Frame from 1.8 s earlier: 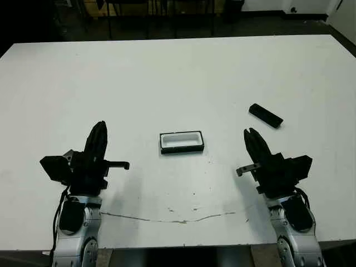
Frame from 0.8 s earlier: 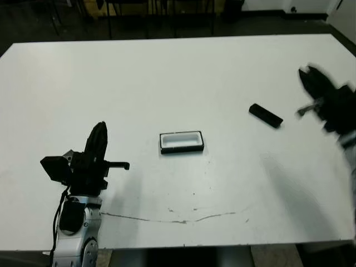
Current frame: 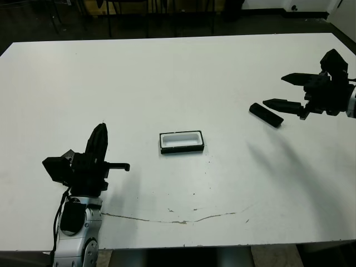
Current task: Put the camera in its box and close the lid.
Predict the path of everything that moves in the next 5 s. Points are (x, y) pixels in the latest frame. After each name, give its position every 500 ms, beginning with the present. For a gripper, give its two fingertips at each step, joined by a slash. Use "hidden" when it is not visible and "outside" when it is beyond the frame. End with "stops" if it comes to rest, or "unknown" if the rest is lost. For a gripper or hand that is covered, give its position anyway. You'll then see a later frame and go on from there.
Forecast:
black bar-shaped camera: (266, 115) (266, 115) (266, 115) (266, 115) (266, 115) (266, 115) (264, 116) (262, 113) (247, 91) (201, 86) (193, 126)
right gripper: (263, 102)/(281, 78) (256, 106)/(281, 82) (251, 113)/(275, 93) (254, 122)/(278, 103) (255, 129)/(280, 112) (256, 130)/(280, 114) (260, 127)/(273, 118) (261, 123)/(272, 114) (248, 105)/(259, 94) (211, 102)/(216, 84) (205, 135)/(204, 118)

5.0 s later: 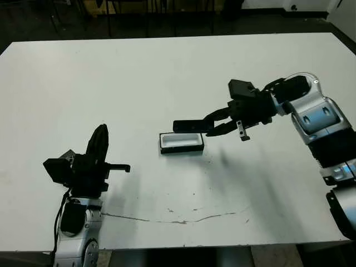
black bar-shaped camera: (193, 126) (186, 137) (182, 136) (185, 134) (187, 134) (188, 138) (187, 139) (184, 139) (182, 140) stops
right gripper: (205, 135)/(204, 118) (200, 143)/(196, 129) (195, 142)/(191, 127) (198, 140)/(194, 125) (199, 140)/(195, 126) (200, 143)/(196, 129) (200, 144)/(195, 131) (198, 144)/(192, 130) (196, 144)/(189, 130) (202, 119)/(207, 92) (208, 98)/(227, 61)

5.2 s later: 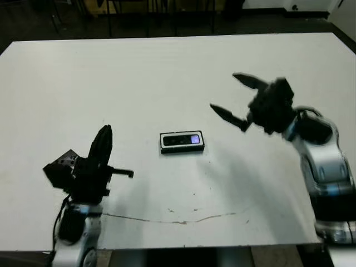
black box lid: (78, 174) (76, 174) (78, 174) (78, 174) (78, 174) (80, 172) (87, 168) (96, 163) (102, 162) (111, 163) (116, 164)
left gripper: (106, 125)/(110, 125) (69, 106)/(75, 107) (52, 132)/(57, 134) (49, 171)/(53, 173) (57, 178)/(61, 181) (67, 180)/(70, 184) (74, 174)/(77, 177) (81, 164)/(84, 168) (86, 156)/(88, 160) (97, 156)/(99, 159) (91, 142)/(94, 145)
right gripper: (210, 104)/(232, 75) (228, 122)/(238, 109) (238, 112)/(242, 108) (248, 101)/(252, 97) (253, 99)/(257, 94) (257, 95)/(261, 90) (259, 93)/(264, 88) (261, 92)/(265, 87) (261, 93)/(266, 88) (260, 96)/(264, 91) (259, 99)/(263, 94)

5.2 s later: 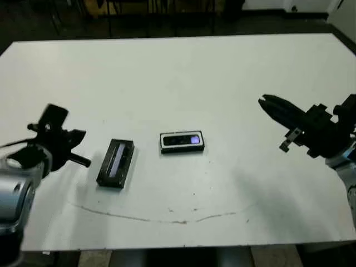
left gripper: (81, 131)/(86, 132) (85, 131)/(90, 130) (101, 147)/(124, 150) (91, 151)/(132, 157) (92, 158)/(134, 163) (91, 163)/(133, 167) (91, 167)/(132, 169) (91, 168)/(132, 169) (94, 169)/(132, 172) (96, 167)/(127, 172) (98, 164)/(126, 169)
right gripper: (258, 100)/(263, 95) (256, 102)/(260, 97) (254, 103)/(258, 98) (254, 105)/(258, 100) (254, 106)/(258, 101) (253, 107)/(257, 102) (253, 107)/(257, 102) (253, 107)/(257, 103) (254, 108)/(258, 104) (255, 109)/(259, 105) (257, 109)/(261, 105)

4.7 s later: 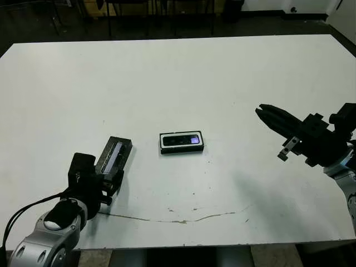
black box lid: (112, 160) (116, 157) (125, 120) (137, 100) (151, 108) (160, 119) (168, 131) (174, 140) (178, 148) (181, 155) (175, 141)
left gripper: (96, 165)/(123, 170) (98, 163)/(127, 167) (107, 120)/(127, 135) (120, 95)/(134, 117) (136, 101)/(147, 122) (145, 112)/(154, 132) (155, 122)/(161, 142) (160, 130)/(166, 152) (164, 136)/(169, 160) (165, 141)/(171, 169) (162, 132)/(166, 157)

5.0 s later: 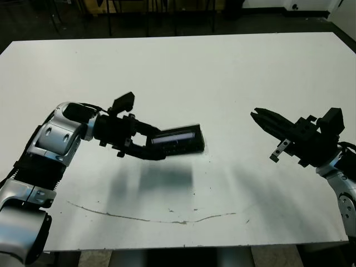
black box lid: (175, 141) (169, 127) (171, 130) (171, 132) (172, 133) (174, 135) (177, 136) (184, 138) (186, 140) (184, 141) (181, 141)
left gripper: (162, 132)/(166, 157) (155, 122)/(162, 142) (157, 124)/(165, 144) (157, 126)/(166, 146) (158, 127)/(166, 147) (160, 129)/(167, 151) (163, 131)/(170, 153) (170, 130)/(177, 153) (173, 130)/(178, 153) (168, 130)/(172, 155) (149, 131)/(150, 165)

